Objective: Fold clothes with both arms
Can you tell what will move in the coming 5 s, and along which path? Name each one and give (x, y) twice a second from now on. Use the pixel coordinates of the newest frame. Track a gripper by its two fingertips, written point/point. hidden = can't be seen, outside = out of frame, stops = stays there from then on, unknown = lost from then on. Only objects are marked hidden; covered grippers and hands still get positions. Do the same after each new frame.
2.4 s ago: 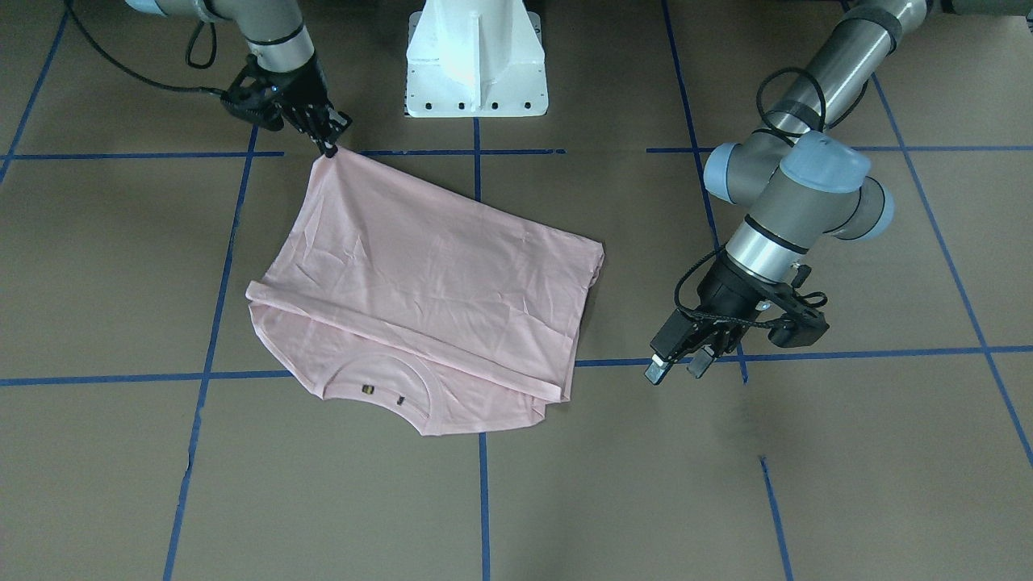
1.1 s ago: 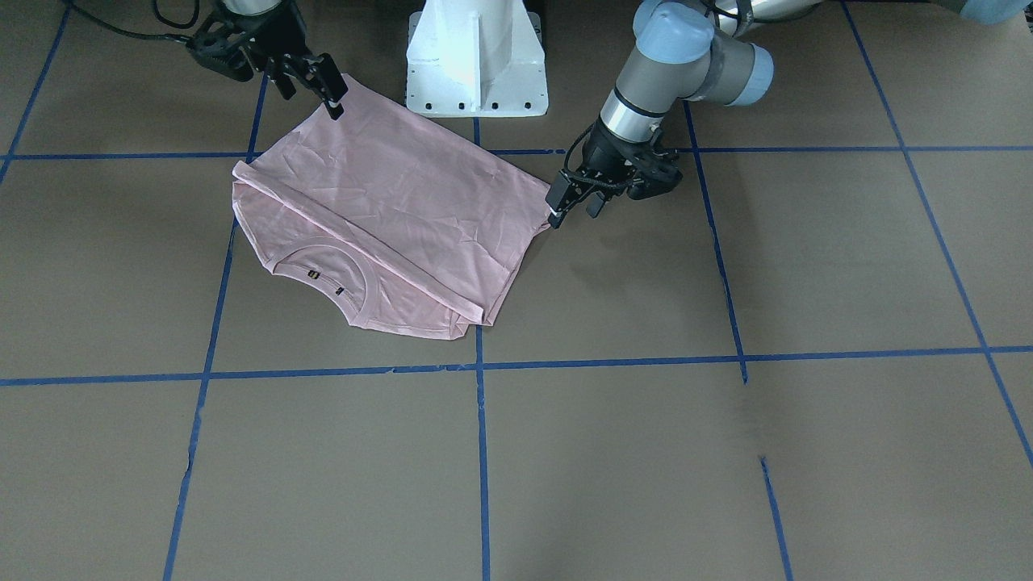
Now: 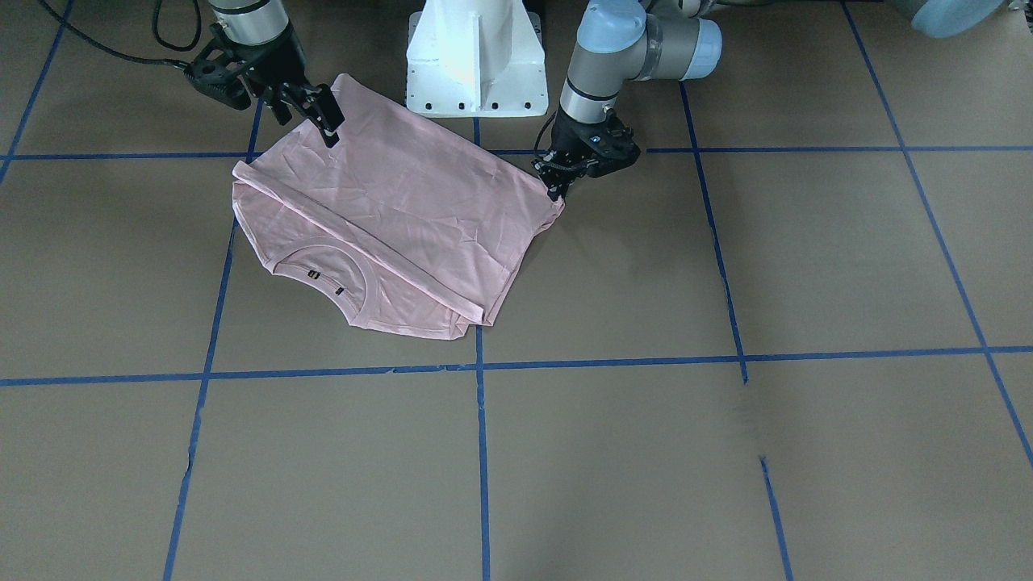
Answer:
pink t-shirt: (386, 218) (403, 237) (420, 256) (447, 293) (477, 332) stops
robot's left gripper: (562, 200)/(546, 205) (563, 209)/(562, 209) (576, 267)/(575, 267) (593, 403)/(592, 403) (606, 461)/(595, 465) (627, 399)/(596, 406) (628, 390)/(598, 397) stops
robot's right gripper: (333, 145)/(289, 125) (332, 147)/(287, 127) (328, 150)/(283, 131) (344, 148)/(299, 130) (367, 162)/(322, 144) (415, 191)/(373, 171) (426, 204)/(391, 183) (427, 202)/(394, 182) (426, 202)/(395, 184) (426, 203)/(399, 187) (415, 198)/(412, 196)

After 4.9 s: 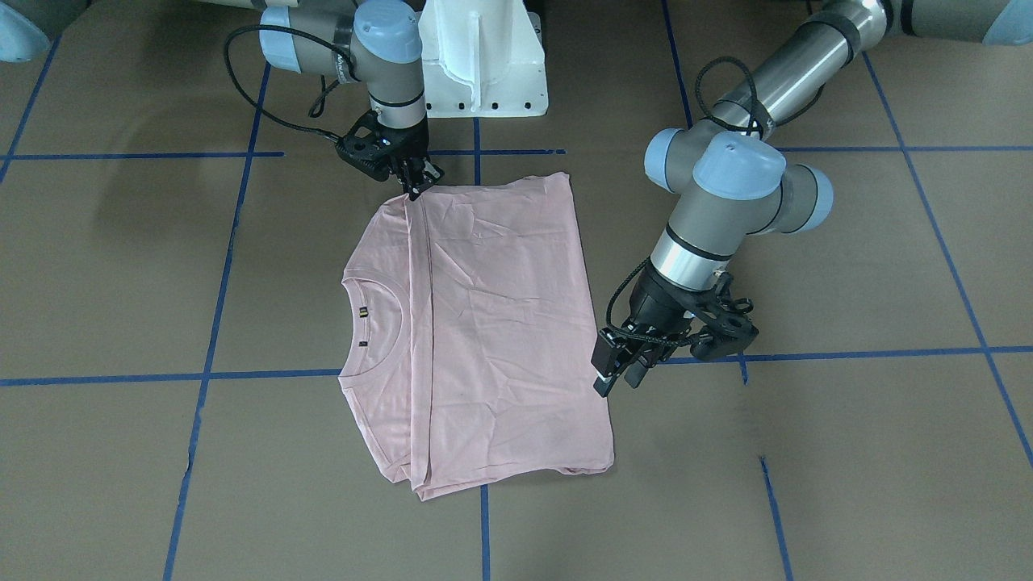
pink t-shirt: (478, 331) (477, 329) (476, 327) (475, 324) (475, 324) (475, 324) (475, 321) (475, 318) (475, 315) (465, 286) (467, 306)
robot's left gripper: (627, 389)/(597, 396) (625, 387)/(596, 395) (610, 303)/(585, 308) (587, 202)/(562, 209) (578, 183)/(554, 192) (576, 179)/(552, 188) (572, 181)/(553, 188) (564, 184)/(563, 184) (558, 151)/(557, 151) (549, 149)/(548, 149) (575, 250)/(574, 250)
robot's right gripper: (416, 199)/(410, 195) (417, 192)/(415, 191) (418, 178)/(416, 177) (417, 176)/(415, 175) (418, 175)/(416, 174) (418, 174)/(416, 173) (418, 174)/(416, 173) (418, 174)/(416, 173) (405, 148)/(403, 147) (391, 175)/(389, 174) (399, 276)/(397, 275)

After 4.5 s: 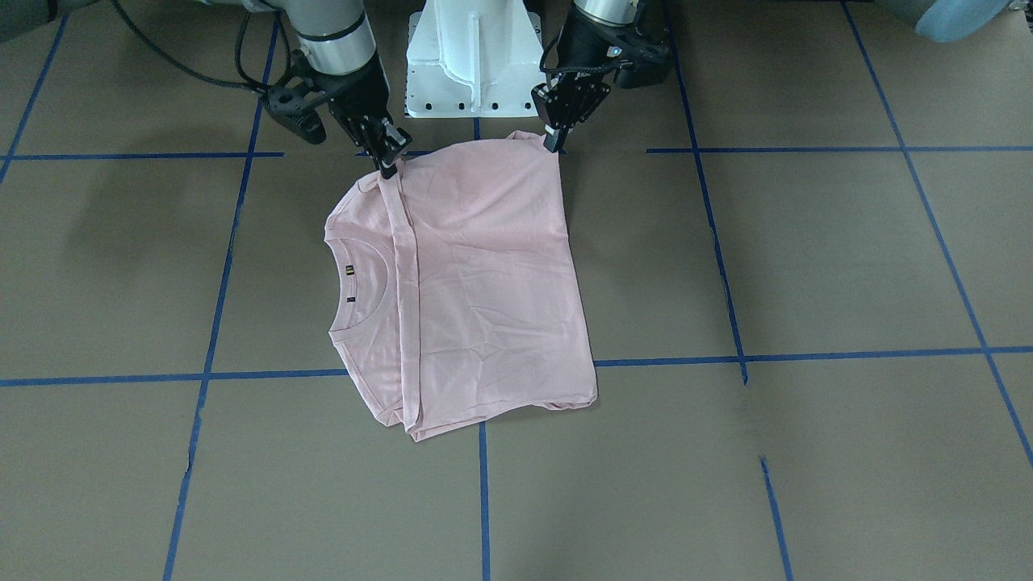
pink t-shirt: (465, 286) (467, 306) (470, 326) (471, 341) stops
robot's left gripper: (549, 148)/(547, 148) (575, 248)/(573, 249) (581, 313)/(579, 314) (627, 410)/(611, 414) (676, 412)/(619, 418) (872, 401)/(804, 387) outside/(1024, 322) outside outside outside outside
robot's right gripper: (391, 174)/(389, 172) (399, 274)/(397, 273) (406, 341)/(404, 339) (405, 441)/(387, 426) (331, 479)/(281, 446) (95, 476)/(37, 458) outside outside outside outside outside

